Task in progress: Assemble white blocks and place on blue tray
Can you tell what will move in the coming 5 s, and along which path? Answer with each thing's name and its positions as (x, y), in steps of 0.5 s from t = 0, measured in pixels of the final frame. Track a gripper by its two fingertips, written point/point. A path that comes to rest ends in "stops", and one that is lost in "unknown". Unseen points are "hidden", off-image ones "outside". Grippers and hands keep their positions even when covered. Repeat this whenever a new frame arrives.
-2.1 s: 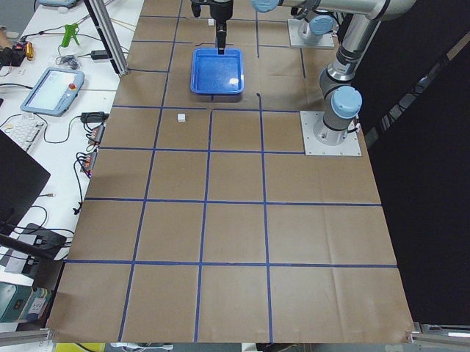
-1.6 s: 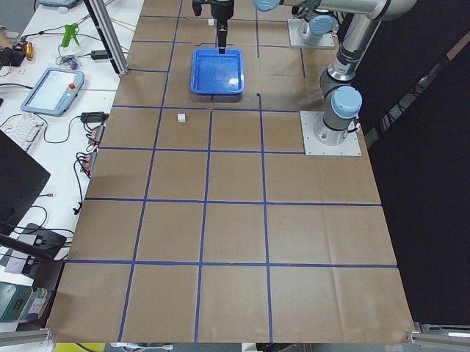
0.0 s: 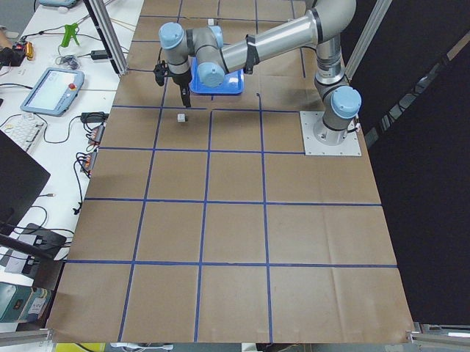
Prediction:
small white block: (181, 117) (181, 117) (182, 116) (182, 114) (185, 109) (198, 89) (211, 71) (214, 73) (211, 76) stops
robot's left gripper: (189, 106)/(188, 90) (178, 127)/(177, 112) (178, 126)/(178, 111) (179, 121)/(179, 115) (180, 111)/(180, 105) (195, 78)/(197, 73) (208, 74)/(211, 69) (209, 74)/(215, 72) (204, 77)/(210, 76) (207, 76)/(213, 76) (209, 79)/(219, 77)
robot's right gripper: outside outside outside (214, 9)/(199, 8) (216, 20)/(202, 19) (219, 24)/(205, 23) (218, 24)/(206, 24) (216, 24)/(207, 24) (215, 24)/(208, 23) (214, 24)/(209, 23) (211, 17)/(206, 16)

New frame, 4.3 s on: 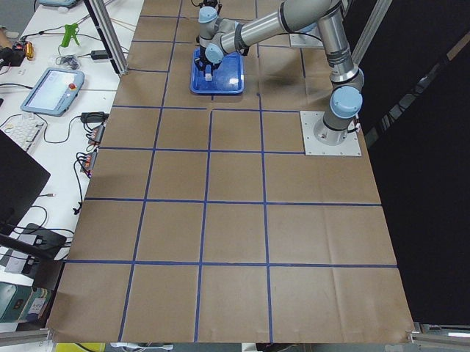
small white block: hidden hidden hidden hidden hidden hidden hidden (211, 21) (211, 34) (210, 48) (209, 62)
robot's left gripper: (205, 76)/(212, 76) (210, 78)/(217, 78) (208, 78)/(221, 76) (209, 79)/(223, 77) (210, 79)/(226, 77) (208, 73)/(224, 71) (209, 56)/(226, 53) (215, 40)/(233, 35) (219, 48)/(236, 40) (220, 55)/(226, 42) (223, 53)/(225, 39)
robot's right gripper: (215, 24)/(209, 23) (213, 20)/(207, 20) (211, 11)/(205, 10) (215, 12)/(209, 12) (216, 13)/(210, 13) (216, 13)/(210, 13) (216, 15)/(210, 14) (218, 21)/(212, 20) (216, 34)/(210, 34) (214, 53)/(208, 53) (214, 65)/(207, 64)

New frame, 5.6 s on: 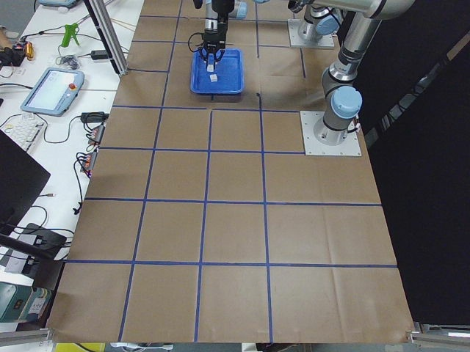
robot's left gripper: (222, 49)/(224, 35) (223, 50)/(224, 36) (223, 50)/(225, 36) (225, 51)/(227, 37) (226, 51)/(227, 37) (226, 51)/(228, 37) (229, 52)/(231, 39) stops

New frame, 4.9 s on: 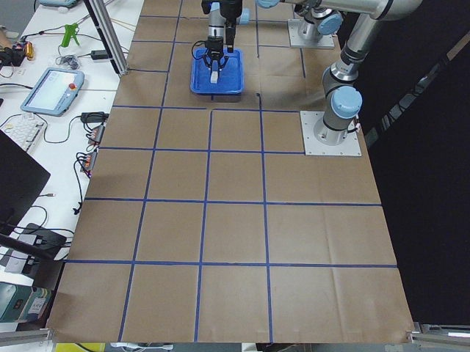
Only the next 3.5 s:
robot's right gripper: (219, 77)/(213, 76) (220, 77)/(212, 76) (223, 74)/(207, 72) (217, 61)/(201, 58) (215, 37)/(201, 33) (214, 18)/(204, 11) outside outside

